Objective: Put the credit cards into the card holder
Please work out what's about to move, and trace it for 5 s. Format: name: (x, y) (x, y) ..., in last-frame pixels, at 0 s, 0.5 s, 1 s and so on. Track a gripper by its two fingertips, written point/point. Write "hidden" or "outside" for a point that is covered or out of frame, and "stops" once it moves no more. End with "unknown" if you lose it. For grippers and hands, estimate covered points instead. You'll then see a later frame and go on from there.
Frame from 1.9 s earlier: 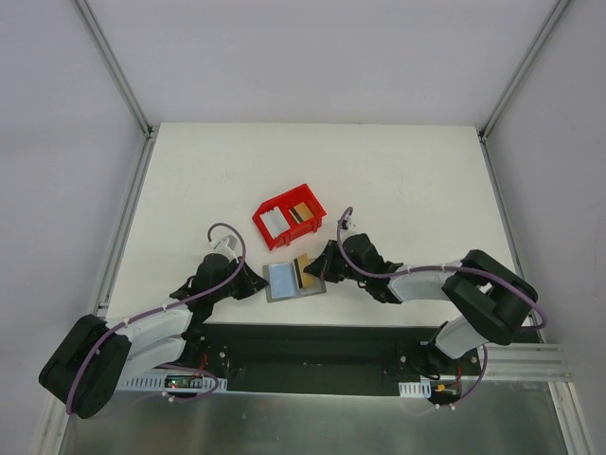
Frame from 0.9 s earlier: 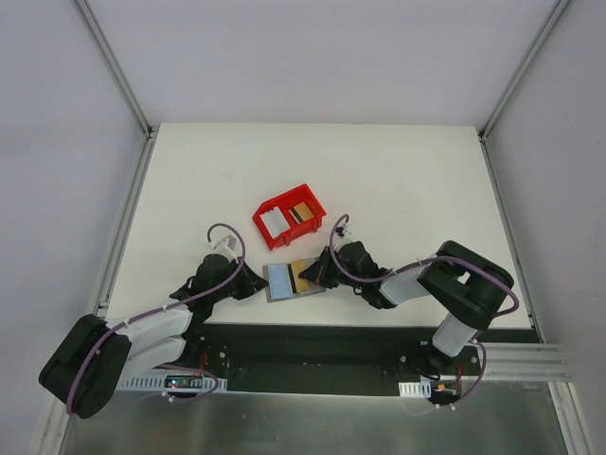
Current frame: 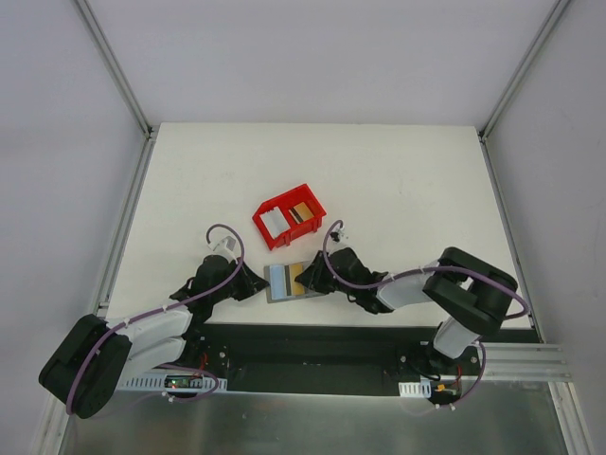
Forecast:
robot's right gripper: (296, 278)/(300, 279) (291, 276)/(299, 277) (283, 280)/(293, 279) (302, 277)/(315, 275) (308, 284)/(321, 282) (312, 279)/(313, 279) (304, 275)/(309, 274) (304, 275)/(305, 275) (307, 270)/(320, 268) (304, 241)/(323, 238) (288, 274)/(303, 271)

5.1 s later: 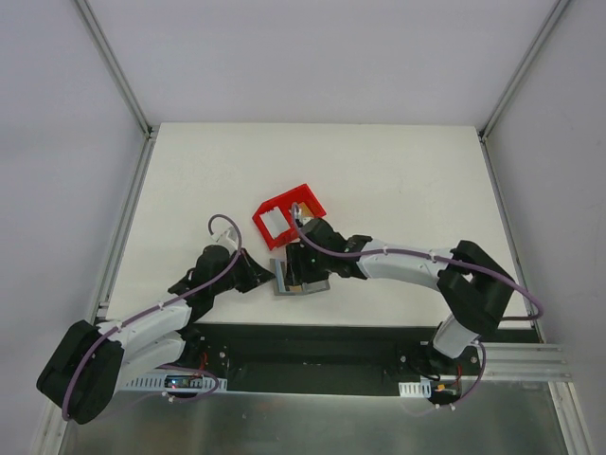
robot's left gripper: (274, 274)/(274, 274) (274, 274)/(274, 274) (274, 273)/(274, 273) (274, 274)/(274, 274) (274, 274)/(274, 274) (273, 277)/(273, 277) (274, 273)/(274, 273) (285, 266)/(285, 266) (285, 270)/(285, 270) (279, 276)/(279, 276) (279, 276)/(279, 276)
robot's right gripper: (286, 283)/(301, 280) (282, 285)/(297, 282) (291, 278)/(299, 276) (289, 275)/(303, 271) (285, 274)/(302, 273) (278, 271)/(292, 272) (287, 270)/(298, 271) (305, 273)/(306, 273) (314, 273)/(316, 273) (320, 266)/(325, 265) (321, 265)/(327, 264)

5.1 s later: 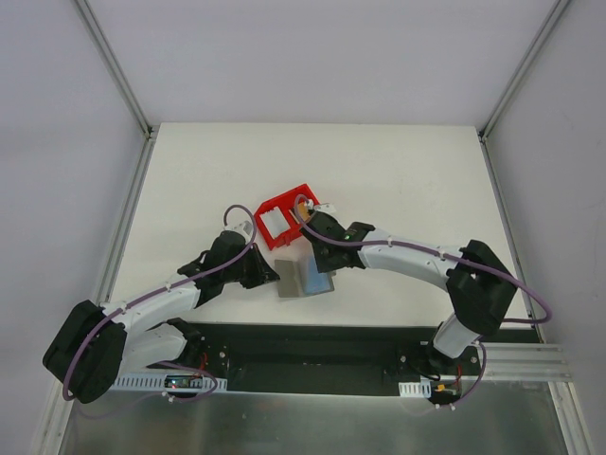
robot's right gripper: (322, 265)/(327, 264) (319, 277)/(327, 275) (317, 275)/(325, 274) (313, 273)/(322, 273) (315, 280)/(323, 279) (310, 282)/(318, 282) (286, 285)/(294, 284) (298, 266)/(309, 264) (315, 281)/(327, 280) (314, 281)/(317, 280) (284, 285)/(291, 283)

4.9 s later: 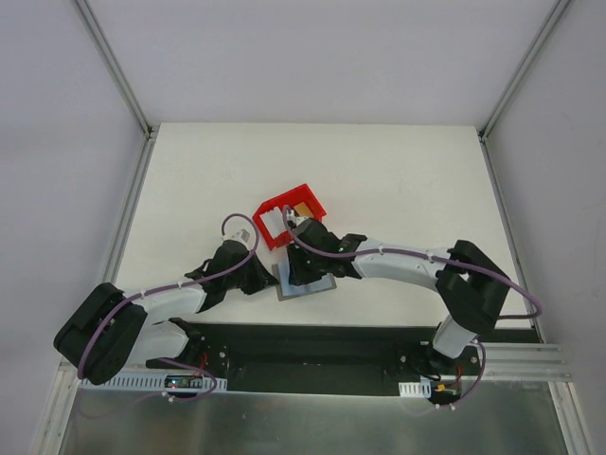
gold credit card: (301, 213) (301, 213) (301, 213) hidden hidden hidden (295, 216) (291, 216) (288, 215) (284, 215) (289, 209)
robot's right gripper: (290, 282)/(295, 280) (284, 252)/(300, 248) (273, 212)/(292, 209) (274, 224)/(293, 221) (275, 224)/(287, 222) (276, 222)/(285, 221) (278, 220)/(283, 219) (272, 215)/(285, 213) (273, 224)/(282, 223) (276, 220)/(279, 219) (282, 210)/(282, 210)

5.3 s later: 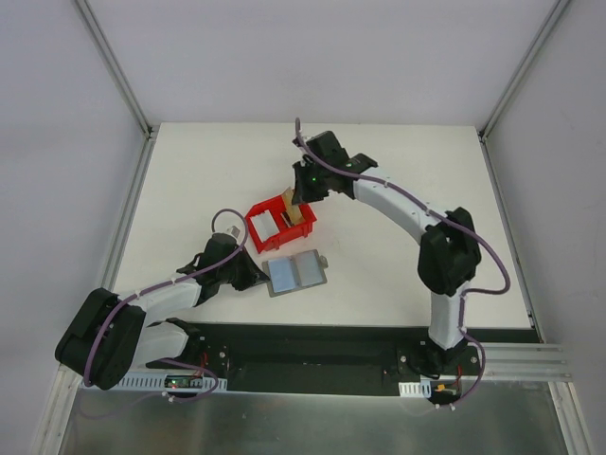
gold credit card: (292, 206) (304, 261) (300, 268) (299, 271) (300, 271) (298, 272) (296, 274) (291, 273) (289, 275) (287, 276) (283, 278)
robot's right gripper: (294, 202)/(294, 202) (307, 258)/(307, 258) (300, 264)/(300, 264) (304, 268)/(304, 268) (305, 267)/(305, 267) (302, 269)/(302, 269) (300, 270)/(300, 270) (295, 270)/(295, 270) (293, 272)/(298, 273) (287, 272)/(295, 272) (284, 277)/(290, 276)

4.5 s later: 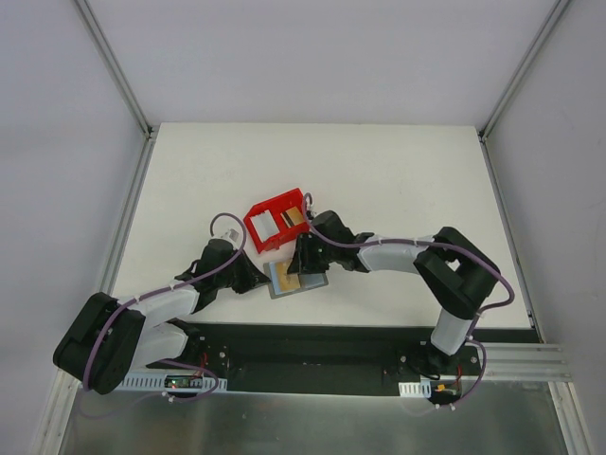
red plastic bin: (280, 220) (280, 220) (280, 220) (280, 220) (280, 220) (288, 218) (298, 216) stops
robot's left gripper: (268, 279)/(268, 279) (268, 279)/(268, 279) (268, 279)/(268, 279) (268, 280)/(268, 280) (267, 281)/(267, 281) (266, 281)/(267, 281) (267, 280)/(268, 280) (274, 274)/(274, 274) (276, 271)/(276, 271) (294, 266)/(294, 265) (273, 281)/(273, 281)
robot's right gripper: (288, 272)/(296, 272) (284, 276)/(290, 276) (286, 276)/(295, 274) (295, 213)/(311, 210) (301, 213)/(315, 211) (312, 211)/(315, 211) (330, 211)/(340, 209) (311, 226)/(317, 225) (306, 274)/(307, 274) (309, 272)/(310, 272) (316, 260)/(319, 260)

